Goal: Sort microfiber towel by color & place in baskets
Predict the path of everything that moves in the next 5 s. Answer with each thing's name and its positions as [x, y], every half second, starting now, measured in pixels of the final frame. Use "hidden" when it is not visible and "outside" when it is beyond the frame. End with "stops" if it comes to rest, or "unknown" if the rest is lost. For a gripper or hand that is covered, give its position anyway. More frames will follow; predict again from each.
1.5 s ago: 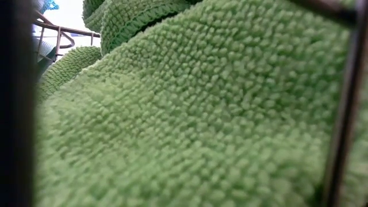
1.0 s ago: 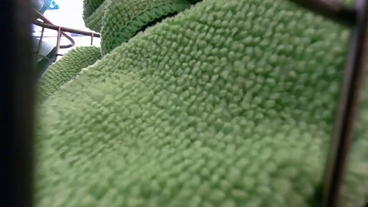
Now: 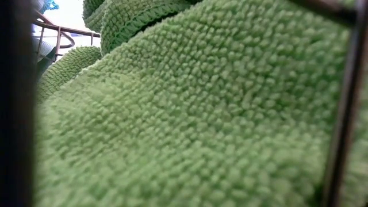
light blue microfiber towel: [32, 43] [32, 43] [33, 43] [39, 41] [41, 41] [38, 47] [35, 53] [33, 59] [32, 60] [30, 62] [26, 66]

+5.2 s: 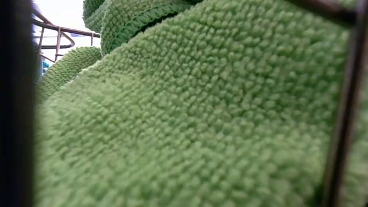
black wire basket: [187, 100] [192, 102] [197, 103] stops
light blue microfiber towel: [26, 66] [11, 72] [22, 74] stops
green microfiber towel: [197, 114] [201, 115] [205, 117] stops

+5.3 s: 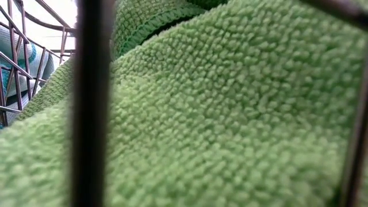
black wire basket: [197, 103] [197, 103] [197, 103] [197, 103] [197, 103] [197, 103] [197, 103] [194, 103] [179, 100] [164, 97] [161, 97]
light blue microfiber towel: [22, 74] [22, 74] [22, 74] [22, 74] [22, 74] [22, 74] [22, 74] [21, 75] [18, 83] [14, 90] [14, 92]
green microfiber towel: [205, 117] [205, 117] [205, 117] [205, 117] [205, 117] [205, 117] [205, 117] [202, 117] [187, 116] [173, 115] [170, 115]

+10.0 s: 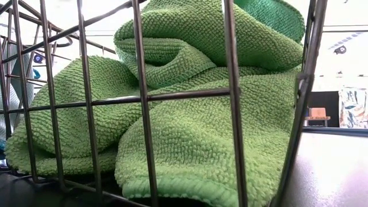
green microfiber towel: hidden [102, 25] [93, 33] [99, 35] [101, 37] stops

